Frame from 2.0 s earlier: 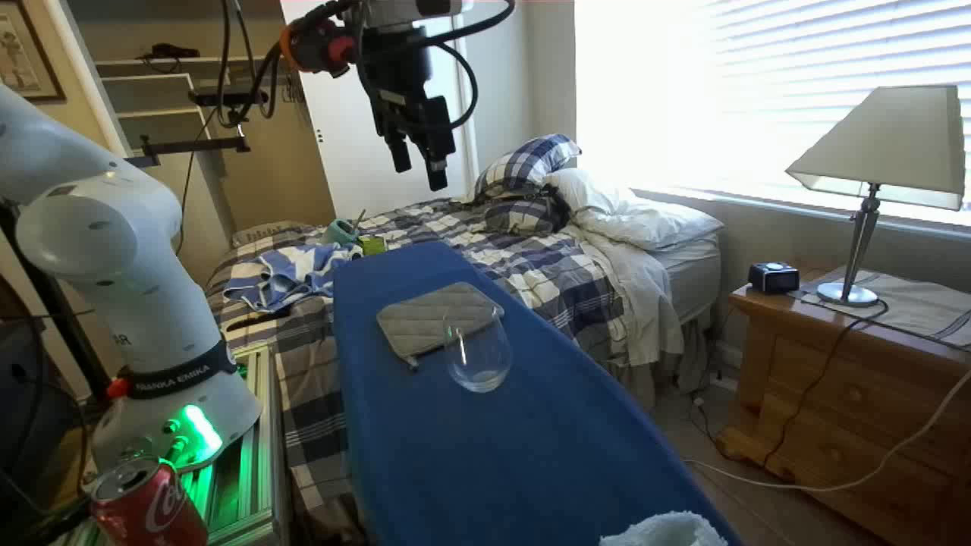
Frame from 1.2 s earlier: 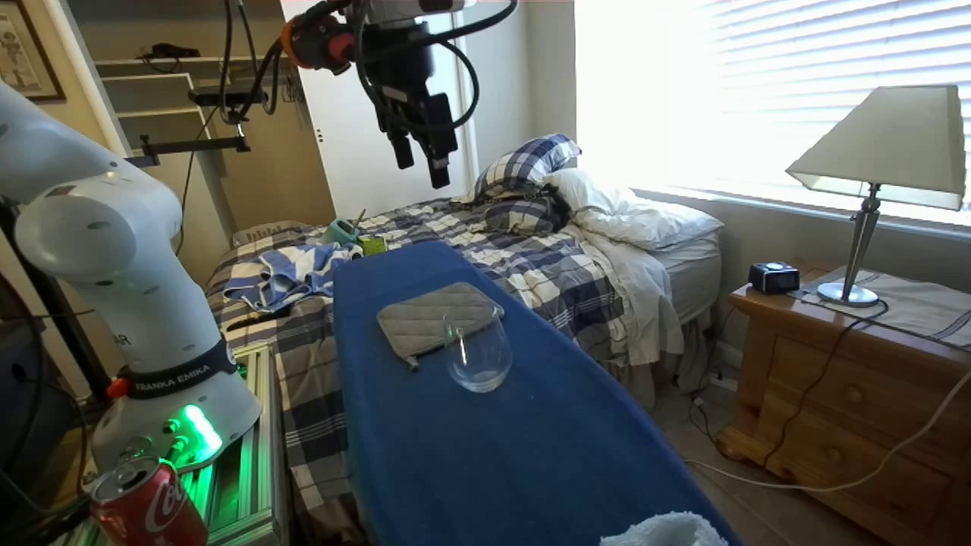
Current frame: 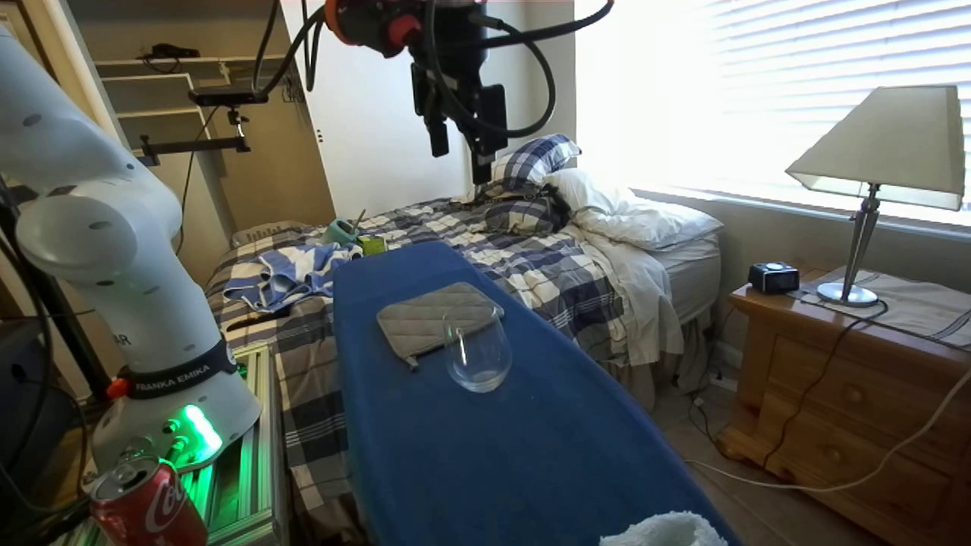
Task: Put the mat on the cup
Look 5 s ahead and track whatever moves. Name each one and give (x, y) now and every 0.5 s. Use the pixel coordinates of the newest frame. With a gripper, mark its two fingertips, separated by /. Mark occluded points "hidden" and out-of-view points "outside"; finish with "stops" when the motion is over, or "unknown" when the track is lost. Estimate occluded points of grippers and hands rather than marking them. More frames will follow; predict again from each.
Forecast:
grey quilted mat: (439, 318) (439, 318) (439, 318) (439, 318) (439, 318) (439, 318) (439, 318) (439, 318) (438, 318) (438, 312) (443, 293)
gripper: (480, 183)/(442, 158) (488, 184)/(454, 165) (477, 221)/(452, 206) (475, 230)/(451, 214) (470, 266)/(440, 247) (489, 300)/(458, 279) (504, 315)/(473, 296) (506, 320)/(474, 301) (503, 320)/(482, 309) (487, 312)/(484, 311) (489, 285)/(486, 284)

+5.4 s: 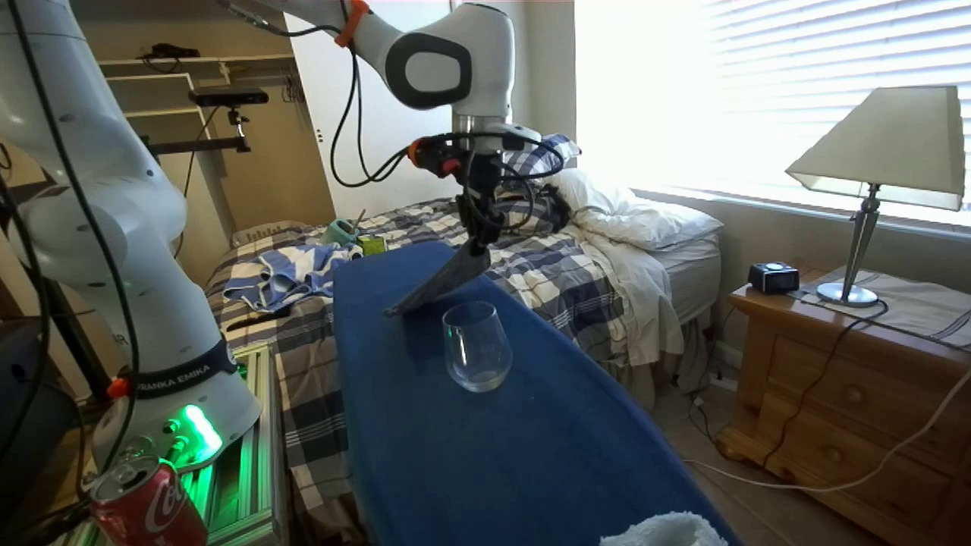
grey quilted mat: (446, 278) (425, 275) (424, 279) (429, 286) (433, 292) (435, 291) (434, 290) (436, 290) (445, 284) (452, 278) (452, 285)
gripper: (478, 257)/(476, 255) (451, 247)/(450, 245) (452, 250)/(451, 249) (448, 252)/(447, 251) (457, 251)/(457, 248) (452, 252)/(453, 250) (440, 258)/(443, 255) (440, 258)/(443, 255) (452, 243)/(455, 241) (453, 244)/(455, 241) (451, 263)/(454, 260)

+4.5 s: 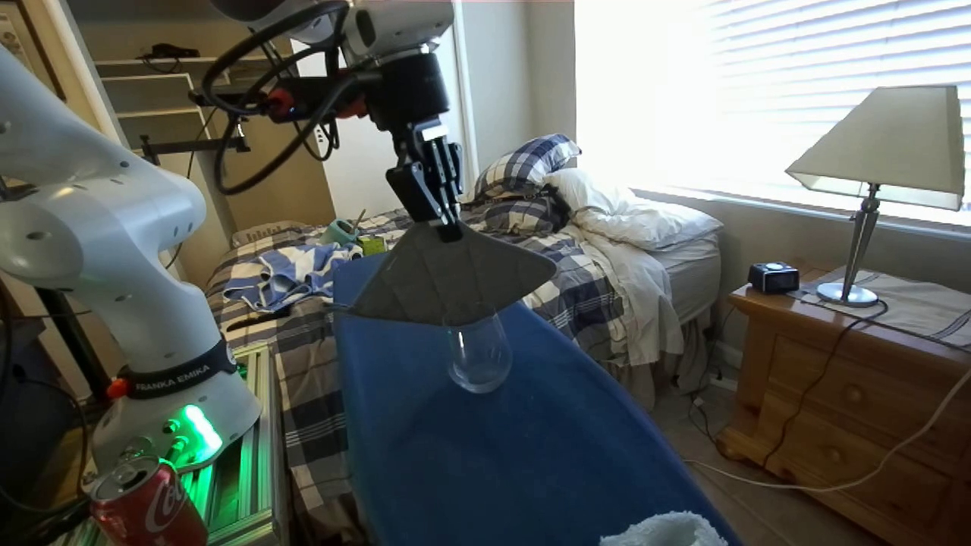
grey quilted mat: (452, 278) (452, 285) (452, 299) (461, 303) (470, 307) stops
gripper: (453, 243)/(456, 240) (450, 261)/(453, 258) (455, 300)/(459, 297) (461, 339)/(464, 335) (470, 346)/(473, 342) (475, 340)/(478, 336) (468, 348)/(481, 332) (455, 355)/(486, 316) (440, 359)/(479, 315) (443, 313)/(481, 275) (450, 225)/(478, 203)

